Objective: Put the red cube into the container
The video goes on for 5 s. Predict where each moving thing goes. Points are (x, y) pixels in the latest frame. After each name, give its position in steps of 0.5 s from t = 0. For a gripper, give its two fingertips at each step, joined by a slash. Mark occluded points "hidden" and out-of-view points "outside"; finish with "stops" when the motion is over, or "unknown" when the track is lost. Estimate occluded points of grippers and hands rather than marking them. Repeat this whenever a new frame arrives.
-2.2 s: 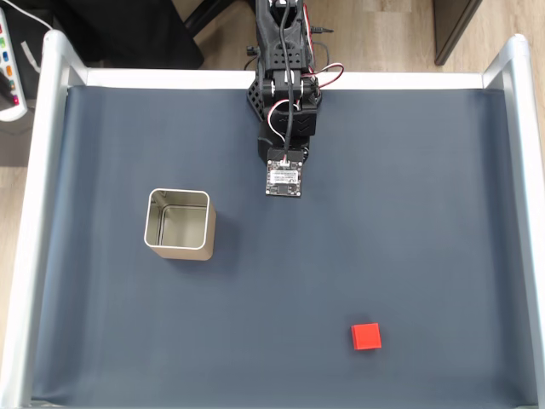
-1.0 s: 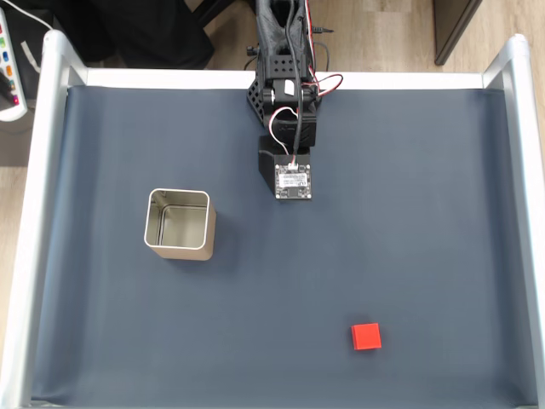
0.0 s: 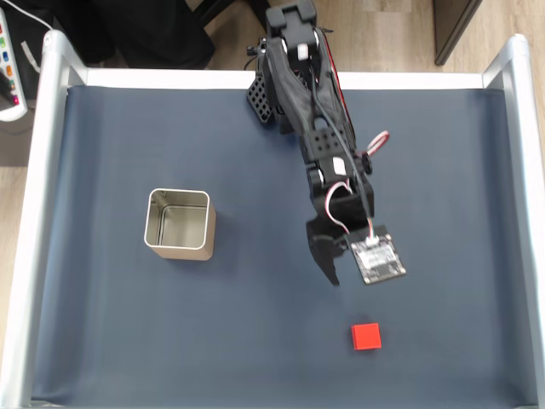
red cube: (366, 337) (366, 337) (366, 337) (366, 337) (366, 337) (366, 337) (365, 340) (356, 330) (300, 284) (219, 245) (191, 224)
gripper: (340, 283)/(360, 279) (348, 314)/(387, 307) (349, 323)/(389, 317) (350, 325)/(389, 318) (350, 328)/(389, 321) (352, 332)/(389, 325) (352, 335)/(368, 331) (345, 320)/(361, 317) (296, 280)/(314, 281) (206, 228)/(223, 235) (170, 203)/(184, 213)

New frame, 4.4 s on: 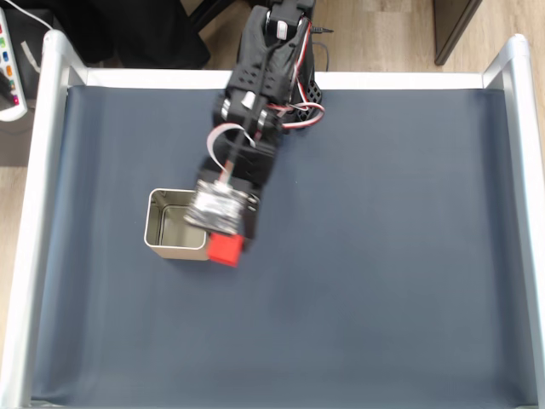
red cube: (225, 249) (196, 228) (173, 213) (171, 215) (177, 218) (189, 221) stops
gripper: (221, 238)/(239, 244) (173, 201)/(187, 212) (168, 211)/(182, 221) (165, 213)/(178, 223) (165, 214)/(188, 232) (179, 223)/(180, 223) (262, 237)/(262, 237) (274, 228)/(274, 228) (266, 213)/(266, 214) (269, 188)/(269, 188) (275, 175)/(275, 175)

